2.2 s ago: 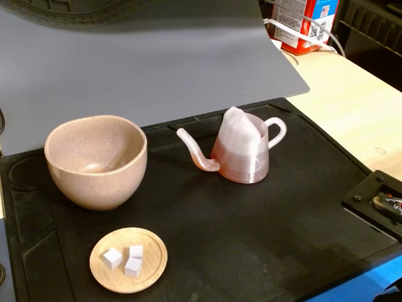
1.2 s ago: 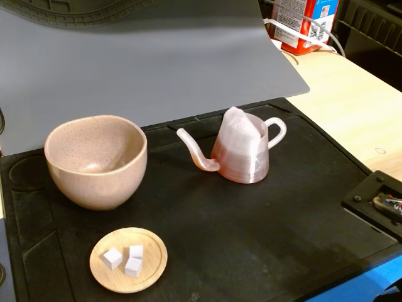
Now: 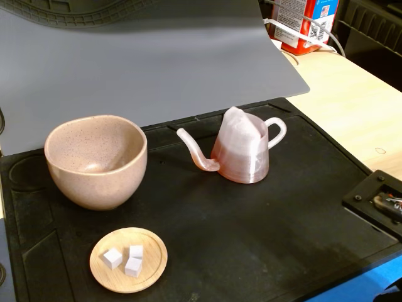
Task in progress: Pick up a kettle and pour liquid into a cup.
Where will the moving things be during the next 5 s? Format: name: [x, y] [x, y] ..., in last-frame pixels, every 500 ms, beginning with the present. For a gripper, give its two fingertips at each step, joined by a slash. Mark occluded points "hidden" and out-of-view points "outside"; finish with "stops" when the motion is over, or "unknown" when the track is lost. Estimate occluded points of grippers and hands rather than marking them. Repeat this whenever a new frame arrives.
gripper: outside [368, 273]/[368, 273] [368, 273]/[368, 273] [347, 210]/[348, 210] [344, 171]/[344, 170] [337, 138]/[338, 138] [338, 135]/[339, 134] [307, 122]/[308, 122] [291, 115]/[292, 115] [276, 113]/[289, 106] [276, 111]/[289, 103]

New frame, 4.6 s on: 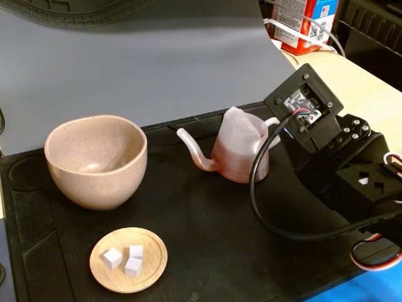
translucent pink kettle: [239, 147] [239, 147] [239, 147] [239, 147] [239, 147] [239, 146] [239, 145] [236, 147] [233, 102] [219, 103] [205, 103]
gripper: [278, 113]/[290, 105] [271, 122]/[283, 114] [281, 113]/[294, 105] [275, 115]/[288, 108] [272, 110]/[284, 103] [268, 107]/[280, 99] [269, 108]/[272, 106] [266, 109]/[269, 107] [271, 64]/[273, 62] [250, 76]/[252, 75] [231, 70]/[233, 68]

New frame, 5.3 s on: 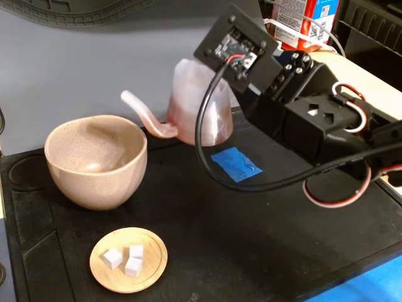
translucent pink kettle: [197, 104] [196, 101] [193, 91] [190, 83] [194, 82] [198, 83] [208, 93] [218, 110] [229, 136] [232, 143] [233, 144]
gripper: [229, 57]/[231, 55] [224, 49]/[225, 46] [216, 34]/[217, 31] [210, 27]/[211, 24] [211, 27]/[212, 25] [228, 26]/[229, 23] [238, 51]/[240, 50] [264, 77]/[266, 76] [263, 84]/[265, 82] [265, 104]/[266, 102] [264, 103]/[280, 89]

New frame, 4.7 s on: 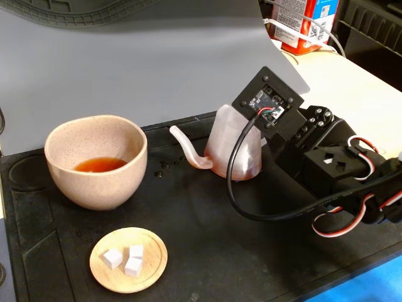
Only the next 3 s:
gripper: [265, 104]/[266, 102] [264, 103]/[281, 88] [261, 110]/[275, 98] [275, 124]/[290, 112] [294, 78]/[294, 78] [353, 132]/[354, 132] [385, 289]/[385, 289]

